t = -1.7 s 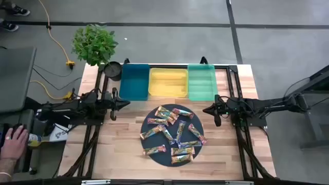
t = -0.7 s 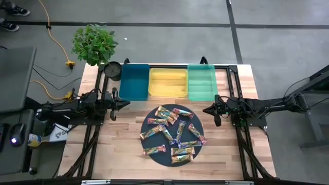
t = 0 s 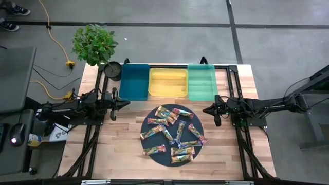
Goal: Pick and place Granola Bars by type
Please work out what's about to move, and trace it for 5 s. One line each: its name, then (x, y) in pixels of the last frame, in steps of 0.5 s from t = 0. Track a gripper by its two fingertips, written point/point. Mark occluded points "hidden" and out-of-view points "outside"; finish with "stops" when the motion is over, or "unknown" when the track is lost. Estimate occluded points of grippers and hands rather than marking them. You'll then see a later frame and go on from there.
robot's right gripper: (202, 111)/(202, 111) (202, 111)/(202, 111) (202, 111)/(202, 111) (201, 109)/(201, 109) (202, 103)/(202, 102) (199, 98)/(199, 98) (198, 106)/(198, 106) (199, 118)/(199, 118) (196, 127)/(199, 122) (192, 131)/(196, 126) (197, 134)/(201, 129)

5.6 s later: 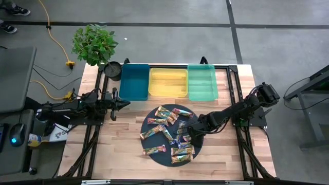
pink-ended granola bar: (194, 136) (194, 135) (194, 135) (194, 135) (194, 135) (194, 135) (194, 135) (193, 135) (191, 136) (188, 138) (184, 139)
robot's right gripper: (193, 139)/(196, 130) (195, 139)/(193, 129) (194, 141)/(190, 131) (194, 141)/(190, 131) (193, 139)/(189, 129) (196, 139)/(193, 129) (196, 140)/(193, 131) (195, 140)/(193, 132) (195, 139)/(194, 134) (194, 139)/(193, 136) (188, 141)/(188, 139)

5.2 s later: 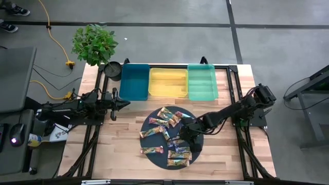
pink-ended granola bar: (182, 140) (163, 138) (173, 105) (183, 73) (199, 48) (203, 50) (203, 59) (204, 72) (205, 80) (206, 83) (206, 85)
robot's right gripper: (183, 142)/(182, 139) (161, 137)/(160, 134) (158, 122)/(157, 119) (179, 77)/(180, 74) (200, 43)/(203, 41) (203, 49)/(206, 48) (201, 62)/(203, 61) (202, 73)/(204, 71) (205, 85)/(207, 84) stops

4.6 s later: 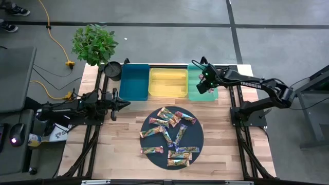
robot's right gripper: (204, 84)/(206, 83) (204, 87)/(206, 85) (202, 88)/(206, 85) (194, 85)/(197, 79) (188, 106)/(190, 100) (187, 127)/(188, 119) (185, 130)/(187, 122) (183, 123)/(185, 115) (182, 122)/(184, 115) (183, 119)/(185, 112) (183, 118)/(186, 112)

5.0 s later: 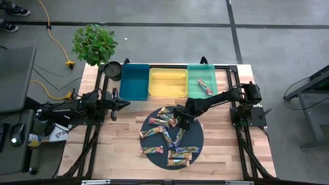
pink-ended granola bar: (186, 117) (187, 116) (187, 116) (186, 116) (186, 115) (183, 108) (183, 92) (194, 74) (203, 59) (205, 54) (205, 62)
robot's right gripper: (183, 118)/(186, 112) (184, 118)/(186, 113) (184, 118)/(185, 114) (184, 117)/(185, 115) (184, 116)/(184, 115) (181, 109)/(181, 108) (181, 92)/(181, 91) (188, 74)/(189, 73) (203, 56)/(204, 56) (206, 53)/(207, 53) (202, 66)/(203, 66)

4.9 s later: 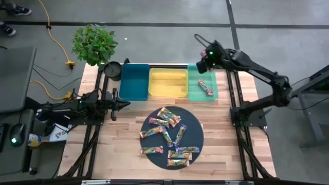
pink-ended granola bar: (207, 60) (200, 70) (194, 81) stops
robot's right gripper: (205, 62)/(206, 62) (199, 77)/(200, 76) (199, 84)/(201, 83) (193, 86)/(195, 84) (180, 99)/(181, 95) (176, 121)/(176, 115) (178, 131)/(178, 124) (178, 131)/(178, 124) (188, 122)/(189, 118) (198, 119)/(198, 116) (203, 111)/(203, 108)

